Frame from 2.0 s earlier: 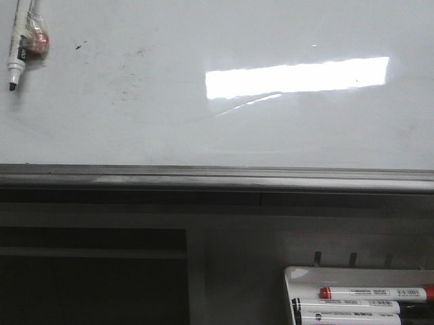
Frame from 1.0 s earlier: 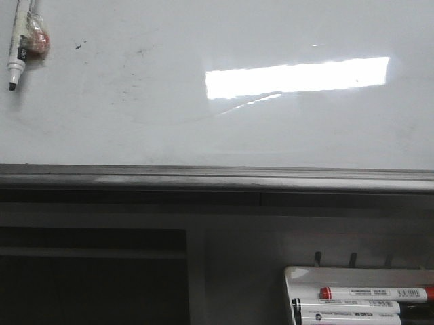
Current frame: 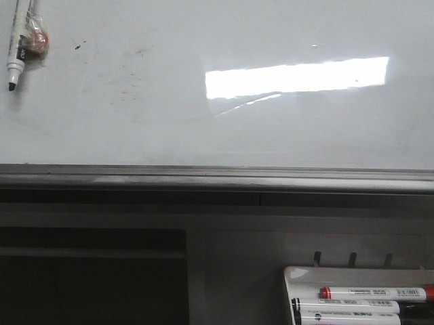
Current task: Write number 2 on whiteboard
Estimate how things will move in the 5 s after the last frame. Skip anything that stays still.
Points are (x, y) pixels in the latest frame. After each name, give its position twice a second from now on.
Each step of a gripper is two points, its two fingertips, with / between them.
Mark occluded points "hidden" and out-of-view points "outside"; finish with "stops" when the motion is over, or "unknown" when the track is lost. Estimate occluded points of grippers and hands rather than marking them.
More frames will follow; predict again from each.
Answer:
black whiteboard marker with taped red magnet: (22, 39) (23, 38) (27, 36) (31, 31) (39, 18) (47, 4) (49, 1) (49, 1) hidden (180, 1) (175, 5)

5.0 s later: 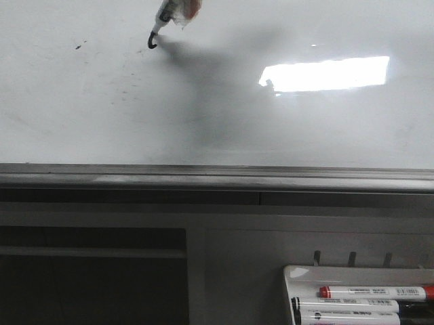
black whiteboard marker with taped red magnet: (175, 5) hidden (155, 119) (364, 31) hidden hidden hidden hidden hidden (66, 5) (71, 19)
black robot gripper: outside outside (146, 107)/(107, 103) outside outside outside outside outside outside (79, 30)/(52, 35) (85, 45)/(57, 50)

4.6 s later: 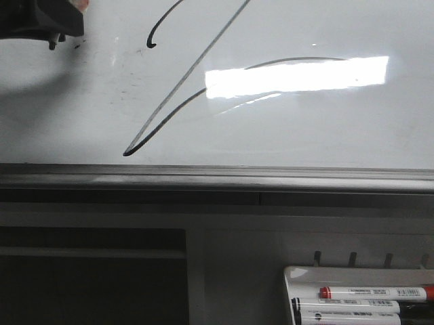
black whiteboard marker with taped red magnet: (66, 5) (73, 24) (77, 38) (74, 39) stops
black robot gripper: (79, 30)/(52, 35) (87, 51)/(59, 55) (93, 67)/(65, 71) (98, 65)/(61, 72) (107, 47)/(48, 63) (100, 25)/(37, 45) outside outside outside outside outside

